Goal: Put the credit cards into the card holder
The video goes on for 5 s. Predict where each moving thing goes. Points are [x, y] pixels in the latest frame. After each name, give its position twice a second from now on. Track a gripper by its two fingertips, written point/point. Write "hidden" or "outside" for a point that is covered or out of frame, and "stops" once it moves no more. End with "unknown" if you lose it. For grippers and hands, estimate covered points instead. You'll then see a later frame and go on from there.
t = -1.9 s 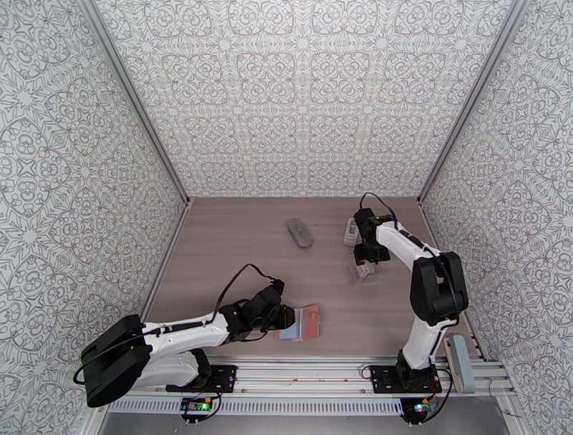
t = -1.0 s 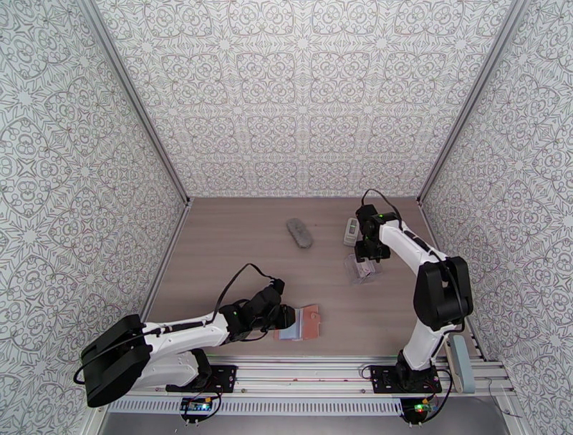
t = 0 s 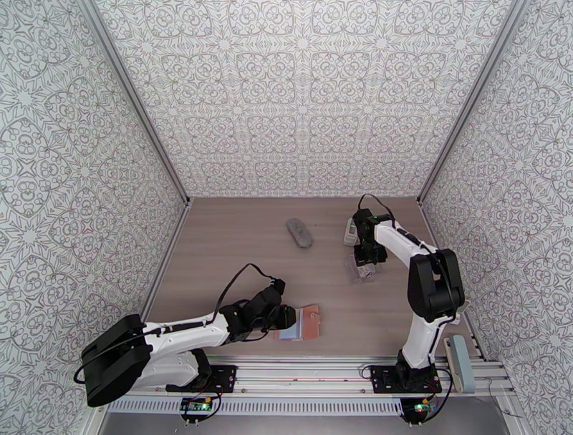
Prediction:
clear plastic card box: [363, 268] [366, 267] [368, 267] [371, 267] [372, 267] stops
right gripper: [359, 266]/[376, 264] [362, 264]/[377, 262] [365, 262]/[378, 261] [366, 262]/[378, 260] stops

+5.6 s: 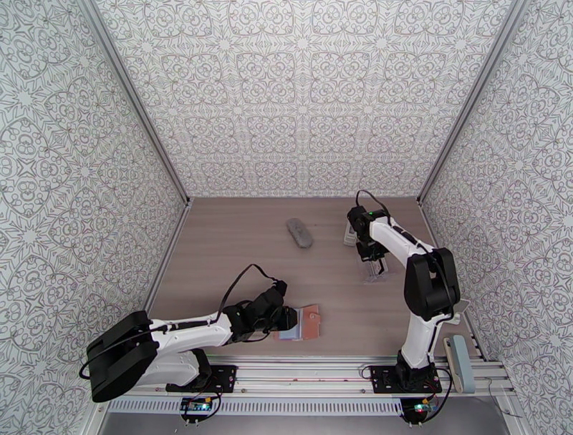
white patterned credit card: [373, 266] [371, 266] [369, 266] [357, 263] [331, 263] [308, 277] [297, 283] [293, 286] [293, 286] [295, 288] [296, 290]
left gripper: [295, 317]/[293, 321] [295, 317]/[293, 321] [295, 316]/[293, 321] [293, 308]/[292, 313] [290, 296]/[290, 301] [288, 293]/[291, 300] [288, 292]/[291, 298] [289, 293]/[290, 296] [290, 293]/[291, 296] stops
right gripper: [370, 261]/[374, 261] [369, 260]/[373, 260] [367, 258]/[371, 258] [358, 256]/[360, 257] [336, 260]/[337, 263] [315, 273]/[316, 275] [304, 280]/[305, 281] [301, 282]/[302, 283] [301, 282]/[299, 287] [306, 280]/[300, 287] [306, 280]/[300, 288]

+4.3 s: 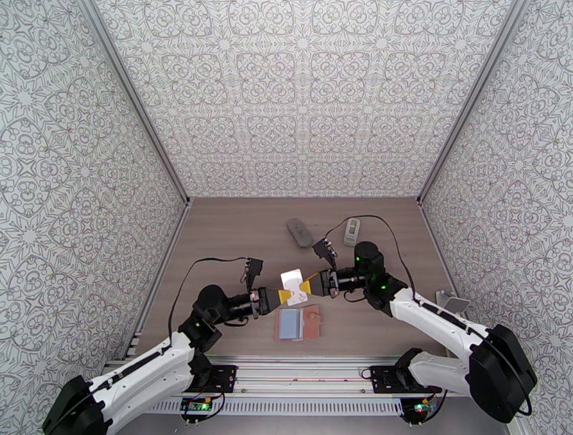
white patterned credit card: [294, 287] [296, 290] [296, 291] [296, 291] [295, 293] [300, 292] [298, 320] [300, 319] stops
left gripper: [291, 294]/[292, 296] [293, 296]/[293, 298] [292, 297]/[292, 299] [292, 298]/[292, 299] [289, 294]/[293, 300] [276, 298]/[277, 302] [278, 311]/[277, 315] [281, 315]/[279, 319] stops
right gripper: [305, 279]/[300, 287] [306, 280]/[300, 287] [307, 281]/[300, 288] [307, 282]/[301, 289] [307, 282]/[301, 290] [304, 288]/[304, 290] [302, 313]/[303, 316] [304, 313]/[305, 315] stops

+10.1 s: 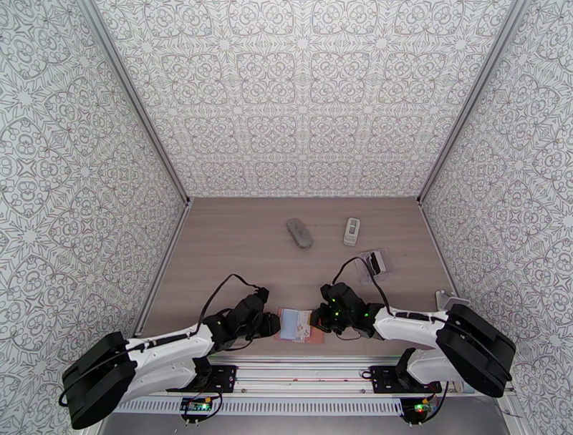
right gripper: [309, 319]/[310, 321] [309, 319]/[310, 322] [309, 320]/[310, 322] [309, 320]/[310, 322] [307, 319]/[309, 322] [306, 317]/[309, 322] [307, 319]/[309, 322] [304, 320]/[306, 323] [300, 320]/[301, 323] stops

